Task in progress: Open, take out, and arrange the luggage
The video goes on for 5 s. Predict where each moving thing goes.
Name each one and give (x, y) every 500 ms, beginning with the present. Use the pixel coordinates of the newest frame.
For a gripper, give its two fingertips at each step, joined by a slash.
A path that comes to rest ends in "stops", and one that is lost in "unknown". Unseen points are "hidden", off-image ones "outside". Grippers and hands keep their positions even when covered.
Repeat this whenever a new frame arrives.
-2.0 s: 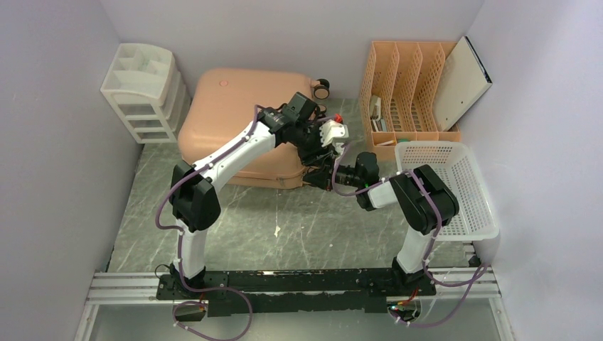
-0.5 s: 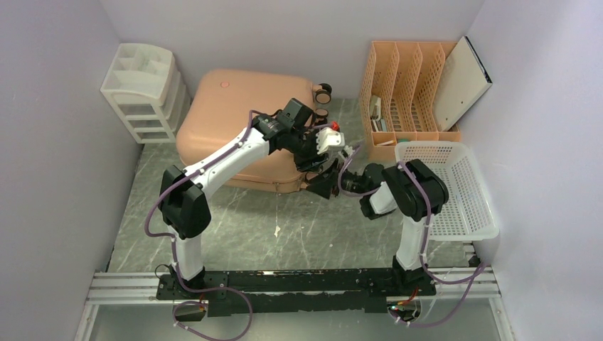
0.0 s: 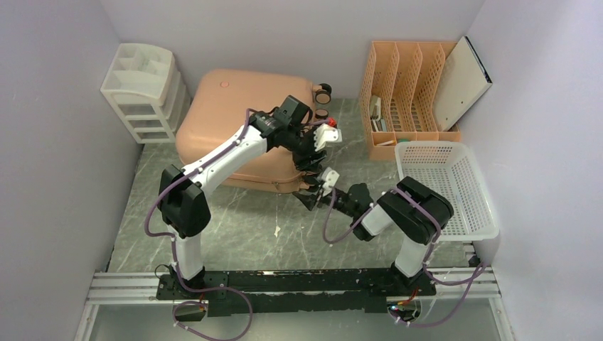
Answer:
peach hard-shell suitcase: (249, 131) (249, 131) (249, 131) (249, 131) (249, 132) (249, 137) (252, 143) (253, 149) stops
robot's left gripper: (317, 157)/(318, 170) (317, 157)/(318, 170) (317, 157)/(318, 170) (317, 157)/(318, 170) (317, 158)/(317, 171) (307, 177)/(304, 191) (297, 196)/(292, 211) (280, 207)/(274, 223) (258, 203)/(254, 232) (212, 145)/(234, 172) (174, 142)/(204, 158)
robot's right gripper: (292, 192)/(301, 176) (295, 182)/(303, 173) (300, 178)/(300, 178) (302, 178)/(302, 178) (307, 172)/(307, 172) (309, 158)/(309, 158) (326, 153)/(326, 153) (334, 160)/(334, 160) (339, 163)/(339, 163) (349, 153)/(355, 153) (349, 126)/(361, 122)

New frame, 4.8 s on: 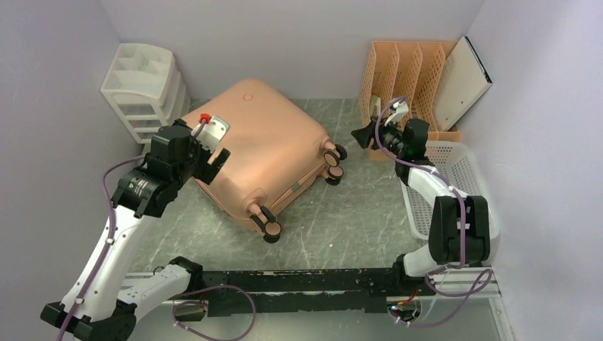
peach hard-shell suitcase: (253, 152) (253, 152) (253, 152) (264, 149) (275, 140) (271, 140) stops
robot's left gripper: (184, 143)/(213, 161) (133, 144)/(166, 151) (144, 166)/(173, 172) (162, 147)/(189, 158) (180, 105)/(206, 116) (185, 113)/(213, 126) (196, 157)/(220, 173) (204, 166)/(226, 183) (205, 176)/(226, 193) (207, 178)/(228, 195) (210, 180)/(224, 189)
robot's right gripper: (352, 132)/(363, 129) (335, 117)/(348, 111) (335, 125)/(348, 118) (334, 143)/(347, 135) (341, 157)/(353, 147) (325, 175)/(335, 161) (329, 173)/(340, 161) (341, 166)/(356, 155) (340, 166)/(359, 152) (341, 166)/(360, 152) (336, 176)/(353, 161)

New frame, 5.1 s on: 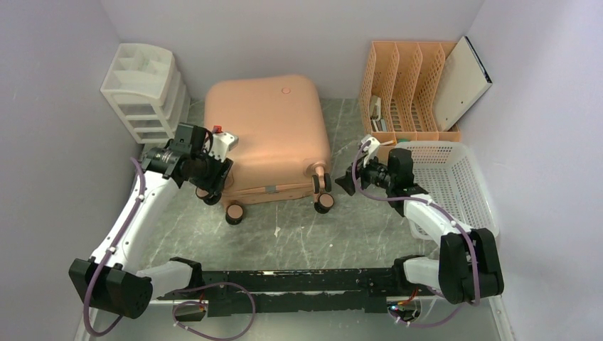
robot's left gripper: (210, 180)/(223, 188) (211, 179)/(225, 187) (214, 180)/(228, 188) (220, 180)/(230, 187) (237, 167)/(237, 167) (225, 156)/(243, 174) (214, 172)/(233, 191) (219, 182)/(233, 191) (212, 173)/(226, 179) (209, 162)/(230, 172) (213, 168)/(234, 179)
robot's right gripper: (336, 179)/(352, 164) (331, 183)/(343, 169) (324, 187)/(335, 175) (320, 191)/(328, 182) (324, 185)/(329, 179) (326, 183)/(328, 180) (325, 184)/(328, 180) (325, 184)/(328, 182) (311, 181)/(314, 179) (319, 174)/(325, 169) (322, 171)/(329, 164)

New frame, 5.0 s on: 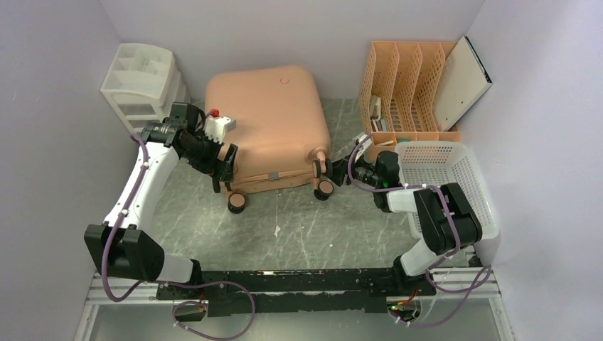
robot's left gripper: (213, 168)/(234, 179) (215, 169)/(235, 182) (206, 167)/(223, 175) (197, 162)/(213, 169) (198, 163)/(212, 168) (199, 162)/(212, 166) (211, 158)/(213, 159) (194, 155)/(217, 166) (192, 168)/(216, 179) (196, 170)/(211, 176) (197, 169)/(212, 175)
robot's right gripper: (322, 171)/(329, 164) (323, 171)/(330, 164) (322, 172)/(330, 165) (314, 180)/(321, 170) (305, 190)/(311, 179) (301, 191)/(307, 181) (300, 188)/(306, 181) stops

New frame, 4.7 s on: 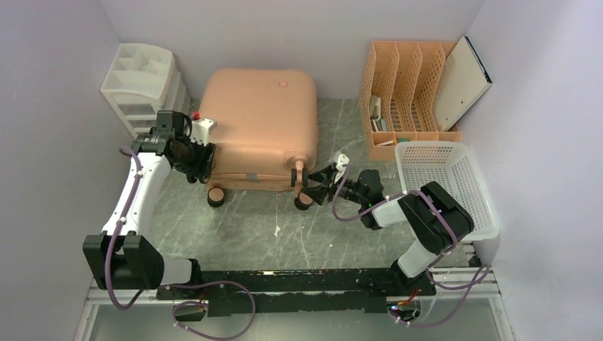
robot's right gripper: (300, 189)/(306, 176) (301, 187)/(306, 176) (307, 183)/(310, 174) (305, 187)/(309, 179) (300, 190)/(305, 181) (300, 186)/(303, 182) (301, 182)/(301, 182) (317, 172)/(318, 172) (321, 150)/(321, 150) (311, 125)/(311, 125) (312, 128)/(312, 128)

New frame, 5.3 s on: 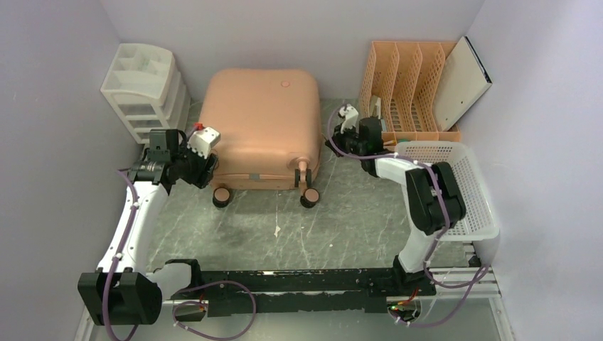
peach hard-shell suitcase: (260, 132) (270, 139) (271, 140) (271, 140) (270, 140) (268, 139) (266, 136) (267, 132) (269, 128) stops
robot's left gripper: (198, 167)/(213, 177) (196, 167)/(210, 176) (196, 167)/(210, 175) (196, 167)/(210, 175) (197, 167)/(210, 175) (186, 156)/(199, 162) (183, 146)/(196, 152) (185, 146)/(197, 152) (185, 141)/(197, 148) (181, 124)/(206, 136) (244, 113)/(264, 136)
robot's right gripper: (327, 142)/(327, 142) (336, 166)/(336, 166) (339, 144)/(339, 144) (338, 123)/(339, 123) (339, 140)/(347, 139) (342, 127)/(351, 127) (338, 99)/(348, 102) (329, 96)/(334, 102) (328, 123)/(332, 126) (310, 156)/(314, 155) (340, 150)/(347, 144)

